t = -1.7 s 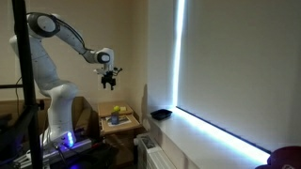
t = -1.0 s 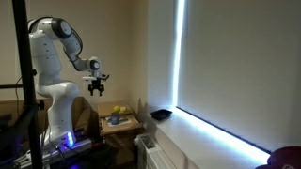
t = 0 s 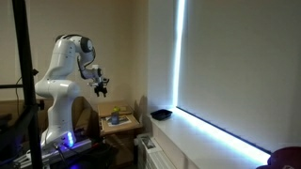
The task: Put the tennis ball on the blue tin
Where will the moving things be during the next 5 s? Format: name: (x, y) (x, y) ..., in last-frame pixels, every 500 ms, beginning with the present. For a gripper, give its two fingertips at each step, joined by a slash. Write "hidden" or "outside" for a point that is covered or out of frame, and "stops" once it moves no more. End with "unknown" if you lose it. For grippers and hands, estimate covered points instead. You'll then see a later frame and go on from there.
yellow-green tennis ball: (117, 109) (117, 109) (117, 109) (117, 109) (117, 109) (117, 109) (116, 109) (116, 109) (118, 107) (120, 100) (118, 99)
gripper: (105, 97)/(99, 97) (110, 102)/(105, 101) (113, 103)/(110, 101) (113, 106)/(112, 103) (114, 107)/(115, 104) (116, 108)/(117, 105) (116, 109)/(117, 106) (115, 111)/(116, 108) (117, 110)/(117, 107) (119, 100)/(120, 98) (118, 99)/(119, 98)

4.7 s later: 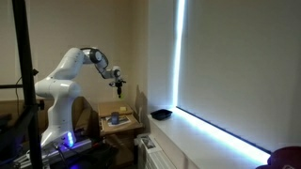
yellow-green tennis ball: (120, 97) (117, 100) (114, 103) (112, 105) (112, 106) (113, 107) (113, 107) (113, 108) stops
gripper: (120, 98)/(121, 96) (116, 102)/(117, 101) (111, 106)/(114, 104) (111, 106)/(113, 105) (110, 108)/(113, 106) (111, 108)/(114, 106) (111, 109)/(114, 107) stops

